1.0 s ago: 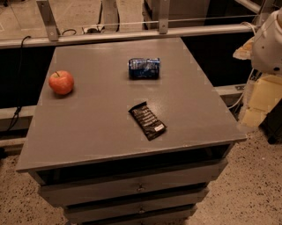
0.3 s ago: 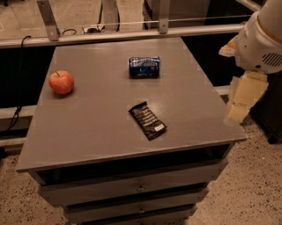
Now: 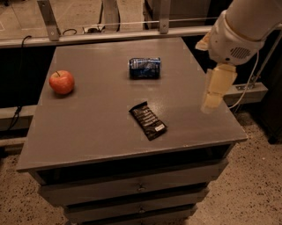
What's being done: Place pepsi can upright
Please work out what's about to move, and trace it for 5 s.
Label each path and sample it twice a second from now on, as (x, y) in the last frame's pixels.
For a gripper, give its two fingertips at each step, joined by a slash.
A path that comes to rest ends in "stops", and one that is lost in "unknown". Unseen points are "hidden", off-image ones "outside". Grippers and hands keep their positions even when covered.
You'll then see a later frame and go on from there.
blue pepsi can: (145, 68) (145, 68) (145, 68) (145, 69) (145, 70) (147, 67) (156, 56) (164, 45) (178, 44) (186, 49) (192, 58)
robot gripper: (206, 110)/(197, 47) (175, 96)/(168, 43) (150, 89)/(147, 45) (143, 88)/(143, 52) (137, 86)/(138, 59) (135, 81)/(138, 60) (142, 67)/(145, 47) (150, 53)/(153, 35) (166, 46)/(170, 29) (176, 49)/(179, 35) (182, 56)/(186, 44)

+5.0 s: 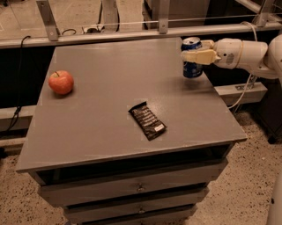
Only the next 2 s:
blue pepsi can: (192, 58) (190, 63) (188, 69) stops
robot gripper: (182, 56)/(186, 44) (181, 62)/(184, 49) (179, 68)/(183, 55) (184, 72)/(188, 55) (193, 80)/(198, 52)

